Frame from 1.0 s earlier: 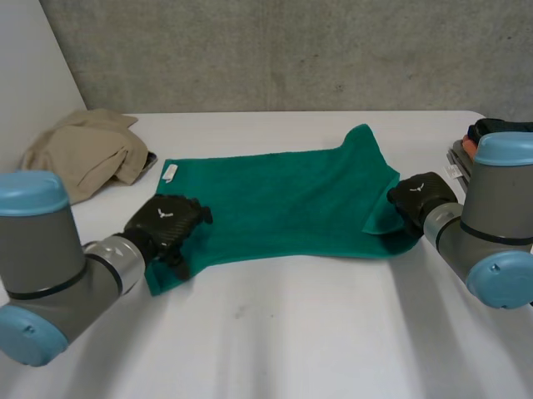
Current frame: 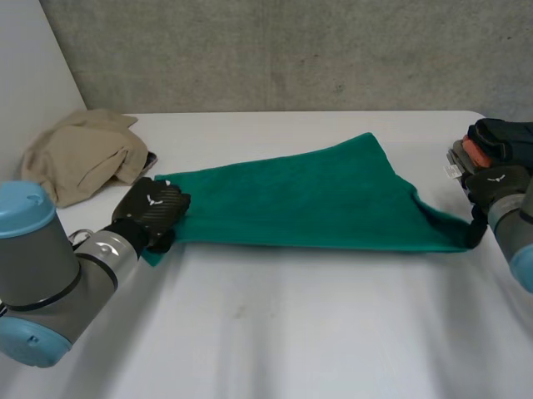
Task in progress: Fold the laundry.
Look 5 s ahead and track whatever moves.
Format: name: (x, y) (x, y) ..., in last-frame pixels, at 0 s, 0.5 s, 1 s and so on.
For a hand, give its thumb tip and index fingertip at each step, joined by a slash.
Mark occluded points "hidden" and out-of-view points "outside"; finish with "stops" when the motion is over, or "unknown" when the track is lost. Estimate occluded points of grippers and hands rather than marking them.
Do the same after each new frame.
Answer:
green towel: (306, 203) (307, 205) (308, 208) (304, 206) (283, 188) (278, 173) (270, 122) (266, 179) (267, 195) (273, 201) (287, 244)
left black-gloved robot hand: (165, 246)/(182, 215) (162, 236)/(178, 207) (159, 226)/(173, 198) (147, 211)/(161, 184) (99, 177)/(116, 147) (115, 122)/(127, 100) (125, 134)/(133, 113) (130, 217)/(142, 185) (137, 244)/(152, 213) (136, 249)/(151, 226) (110, 296)/(125, 277)
right black-gloved robot hand: (471, 244)/(475, 216) (460, 250)/(454, 220) (449, 256)/(434, 224) (454, 247)/(431, 215) (518, 178)/(502, 155) (477, 115)/(465, 95) (438, 120)/(426, 100) (419, 200)/(406, 177) (417, 229)/(403, 205) (428, 246)/(411, 223) (470, 297)/(443, 276)

